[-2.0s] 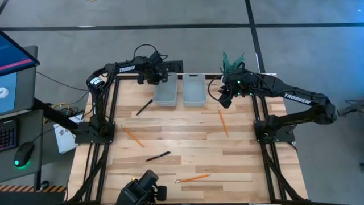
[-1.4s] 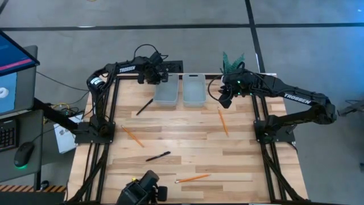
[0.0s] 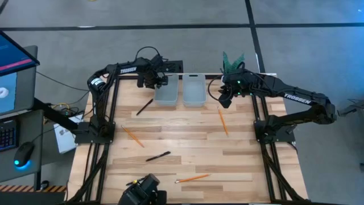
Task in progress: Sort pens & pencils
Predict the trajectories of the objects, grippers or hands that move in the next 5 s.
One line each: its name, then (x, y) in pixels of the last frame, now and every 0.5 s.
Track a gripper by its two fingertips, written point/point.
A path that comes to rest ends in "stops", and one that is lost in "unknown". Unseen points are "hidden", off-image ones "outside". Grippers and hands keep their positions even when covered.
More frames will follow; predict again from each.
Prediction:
robot's left gripper: (155, 88)/(159, 88) (157, 92)/(161, 92) (157, 96)/(161, 96) (156, 91)/(160, 92) (153, 74)/(158, 75) (152, 56)/(156, 59) (140, 57)/(143, 61) (135, 61)/(138, 65) (135, 80)/(137, 84) (140, 91)/(142, 94) (138, 92)/(140, 94)
robot's right gripper: (218, 91)/(221, 88) (218, 91)/(221, 88) (218, 91)/(221, 88) (218, 91)/(221, 88) (218, 91)/(221, 88) (218, 91)/(221, 88) (218, 91)/(221, 89) (214, 91)/(216, 89) (216, 94)/(220, 92) (220, 97)/(223, 95) (221, 103)/(225, 101)

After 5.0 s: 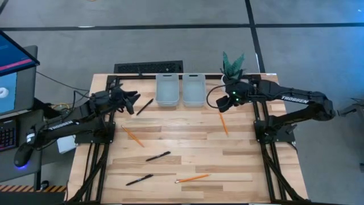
robot's right gripper: (221, 103)/(225, 101) (218, 109)/(222, 107) (222, 103)/(226, 100) (229, 107)/(233, 106) (222, 109)/(230, 107) (217, 113)/(224, 110) (215, 117)/(222, 114) stops

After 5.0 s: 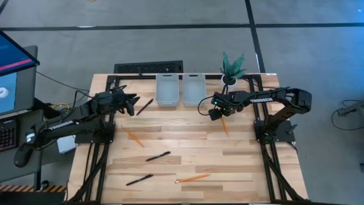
orange pencil: (224, 122) (224, 122) (224, 122) (224, 122) (224, 122) (220, 118) (215, 110) (209, 98) (202, 88) (198, 90) (197, 92)
robot's right gripper: (216, 116)/(223, 113) (216, 116)/(224, 115) (216, 119)/(224, 117) (219, 118)/(223, 117) (220, 118)/(222, 118) (217, 117)/(219, 116) (213, 109)/(214, 108) (201, 91)/(203, 91) (198, 77)/(200, 77) (195, 86)/(196, 85) (194, 88)/(195, 87)

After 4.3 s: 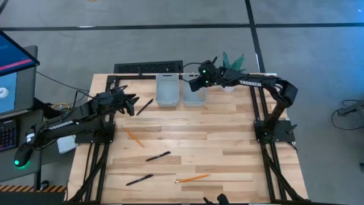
robot's left gripper: (136, 94)/(139, 97) (136, 95)/(139, 98) (136, 95)/(139, 98) (136, 95)/(139, 98) (136, 95)/(139, 98) (136, 95)/(139, 98) (136, 96)/(139, 98) (135, 96)/(140, 100) (136, 97)/(142, 101) (136, 93)/(142, 98) (142, 96)/(147, 101)
robot's right gripper: (195, 82)/(196, 82) (194, 87)/(195, 86) (193, 88)/(195, 87) (193, 88)/(195, 87) (193, 84)/(195, 83) (200, 97)/(202, 95) (206, 116)/(208, 114) (206, 116)/(208, 114) (204, 115)/(205, 113) stops

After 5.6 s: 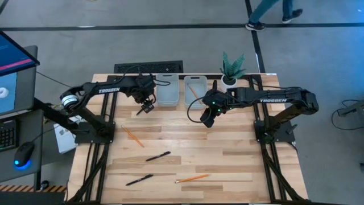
robot's left gripper: (144, 100)/(148, 106) (140, 108)/(144, 113) (140, 108)/(145, 113) (142, 108)/(145, 111) (142, 110)/(143, 111) (142, 110)/(143, 111) (142, 110)/(143, 111) (141, 106)/(143, 107) stops

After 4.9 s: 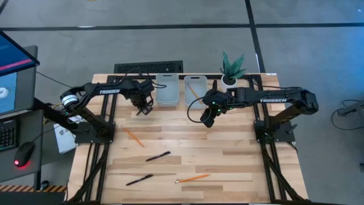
black pen: (144, 107) (144, 107) (144, 107) (144, 107) (144, 107) (144, 107) (144, 107) (144, 107) (144, 106) (144, 104) (144, 98)

